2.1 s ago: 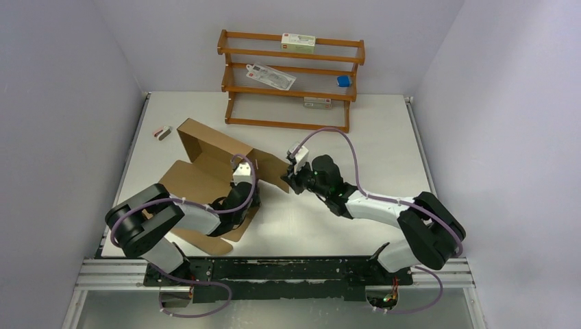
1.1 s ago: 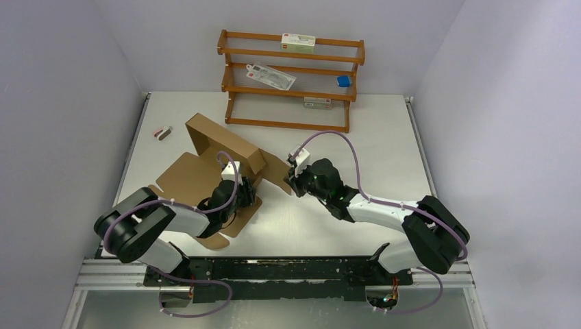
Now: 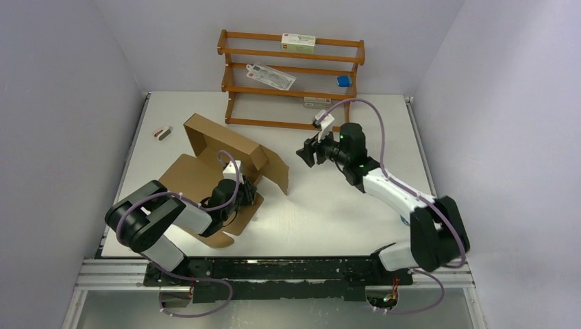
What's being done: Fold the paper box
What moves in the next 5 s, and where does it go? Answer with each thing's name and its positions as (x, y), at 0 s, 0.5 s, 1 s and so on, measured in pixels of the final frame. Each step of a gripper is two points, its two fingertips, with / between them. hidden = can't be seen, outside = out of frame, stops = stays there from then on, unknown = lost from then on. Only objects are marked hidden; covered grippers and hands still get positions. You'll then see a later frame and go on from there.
brown cardboard box: (216, 177) (215, 178) (212, 180) (210, 182) (208, 184) (208, 183) (210, 181) (217, 182) (225, 191) (233, 198) (238, 204)
robot's left gripper: (251, 186)/(256, 187) (253, 185)/(257, 186) (256, 185)/(259, 185) (257, 186)/(260, 187) (249, 186)/(255, 186) (231, 187)/(238, 186) (228, 190)/(233, 188) (237, 189)/(241, 188) (243, 191)/(246, 190) (251, 194)/(255, 194) (253, 202)/(257, 202)
robot's right gripper: (297, 151)/(308, 141) (274, 172)/(280, 160) (263, 177)/(267, 166) (259, 178)/(265, 165) (259, 180)/(265, 166) (259, 181)/(265, 167) (254, 183)/(261, 166) (248, 171)/(263, 154) (247, 165)/(264, 152) (241, 164)/(254, 151) (253, 163)/(258, 158)

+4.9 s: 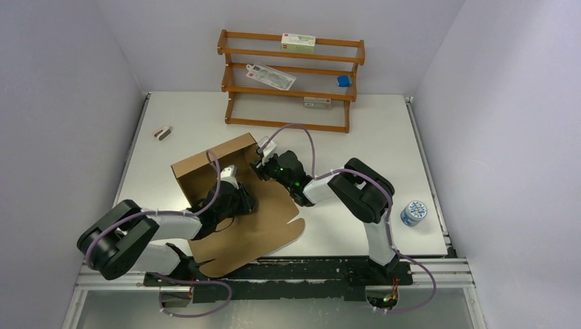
brown cardboard box: (237, 204) (245, 207) (247, 208) (247, 208) (247, 209) (249, 210) (250, 211) (251, 209) (253, 207) (255, 205) (256, 203)
robot's left gripper: (254, 201)/(257, 200) (248, 186)/(259, 187) (236, 149)/(257, 153) (237, 129)/(258, 131) (251, 140)/(268, 144) (258, 145)/(273, 148) (260, 146)/(274, 150) (264, 147)/(277, 150) (270, 149)/(281, 152) stops
robot's right gripper: (250, 163)/(256, 157) (264, 165)/(267, 162) (267, 167)/(270, 164) (267, 167)/(270, 164) (270, 169)/(273, 167) (271, 172)/(276, 168) (271, 169)/(277, 165) (275, 164)/(278, 163) (279, 159)/(282, 159) (281, 157)/(284, 156) (284, 155)/(287, 155)

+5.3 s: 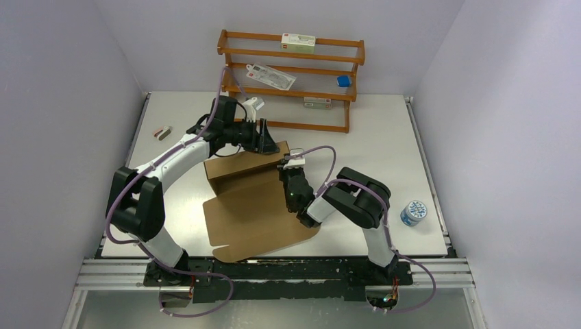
brown cardboard box: (257, 202) (257, 205) (257, 207) (256, 208) (254, 207) (254, 207) (254, 207) (254, 207) (255, 200) (254, 188) (250, 174)
robot's left gripper: (270, 149)/(279, 151) (267, 150)/(277, 153) (264, 153)/(274, 155) (250, 148)/(266, 151) (225, 131)/(249, 142) (254, 156)/(271, 177) (245, 155)/(257, 172) (248, 157)/(253, 165) (248, 151)/(249, 153) (232, 136)/(233, 136) (215, 140)/(215, 140)
robot's right gripper: (286, 153)/(289, 153) (283, 155)/(287, 154) (280, 159)/(291, 156) (274, 168)/(296, 159) (280, 176)/(303, 165) (300, 181)/(324, 175) (306, 181)/(330, 176) (307, 182)/(331, 177) (310, 180)/(334, 175) (310, 177)/(335, 169) (321, 170)/(346, 161)

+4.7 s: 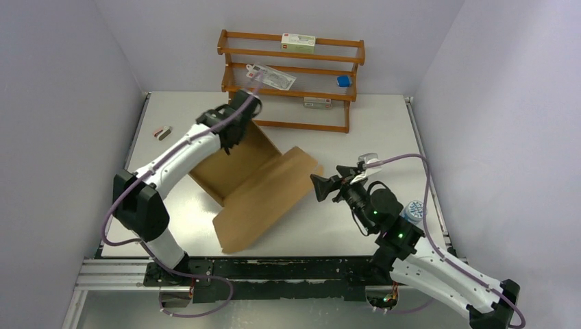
brown cardboard box: (252, 184) (248, 168) (258, 184) (263, 180) (263, 179) (262, 178) (262, 177) (267, 173) (269, 161) stops
robot's left gripper: (223, 133)/(224, 133) (220, 151)/(220, 151) (225, 187)/(226, 186) (227, 191)/(231, 187) (208, 163)/(226, 156) (195, 142)/(220, 143) (194, 150)/(219, 151) (195, 149)/(220, 152) (196, 136)/(221, 139) (193, 120)/(214, 128) (208, 108)/(221, 124)
robot's right gripper: (313, 173)/(337, 165) (321, 172)/(346, 162) (313, 180)/(337, 168) (309, 181)/(333, 168) (309, 182)/(332, 163) (304, 193)/(325, 173) (302, 187)/(320, 173) (307, 170)/(308, 169) (316, 145)/(316, 144) (316, 139)/(317, 137) (313, 139)/(314, 135)

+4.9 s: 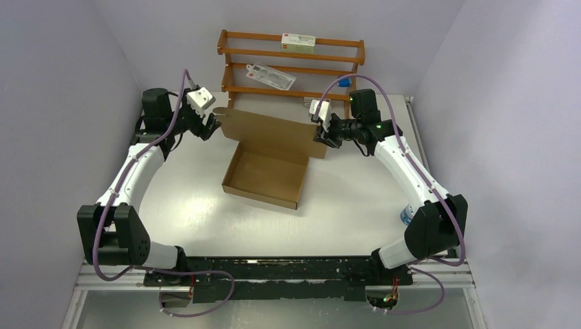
brown cardboard box: (270, 158) (270, 158) (271, 157) (273, 157) (271, 159) (271, 157) (272, 155) (272, 157) (270, 159) (268, 164) (267, 175)
robot's left gripper: (207, 108)/(221, 124) (221, 114)/(227, 125) (228, 121)/(229, 123) (233, 126)/(233, 126) (228, 133)/(229, 133) (231, 134)/(231, 134) (232, 132)/(233, 132) (235, 133)/(235, 133) (234, 138)/(234, 138) (232, 146)/(233, 146) (228, 170)/(234, 169)
robot's right gripper: (313, 139)/(314, 135) (315, 141)/(316, 137) (315, 141)/(316, 140) (317, 139)/(317, 139) (312, 137)/(312, 137) (311, 132)/(313, 131) (309, 127)/(311, 127) (310, 129)/(311, 129) (308, 131)/(310, 132) (305, 143)/(310, 144) (291, 158)/(312, 159)

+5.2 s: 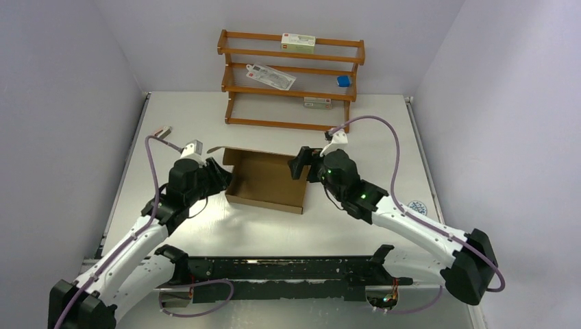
brown cardboard box: (267, 179) (273, 185) (274, 185) (270, 188) (268, 192) (268, 193) (267, 191) (269, 185) (271, 180) stops
robot's left gripper: (224, 178)/(233, 175) (200, 183)/(219, 177) (195, 162)/(218, 158) (187, 159)/(212, 156) (202, 165)/(226, 163) (217, 173)/(238, 175) (224, 178)/(241, 178) (233, 180)/(241, 179) (232, 179)/(241, 177) (229, 184)/(240, 182) (232, 188)/(240, 186)
robot's right gripper: (289, 160)/(313, 160) (297, 167)/(322, 162) (286, 155)/(311, 149) (280, 182)/(300, 172) (283, 199)/(304, 188) (294, 187)/(320, 182) (297, 200)/(317, 202) (304, 180)/(312, 182) (297, 160)/(309, 161) (306, 180)/(318, 180) (305, 187)/(311, 186)

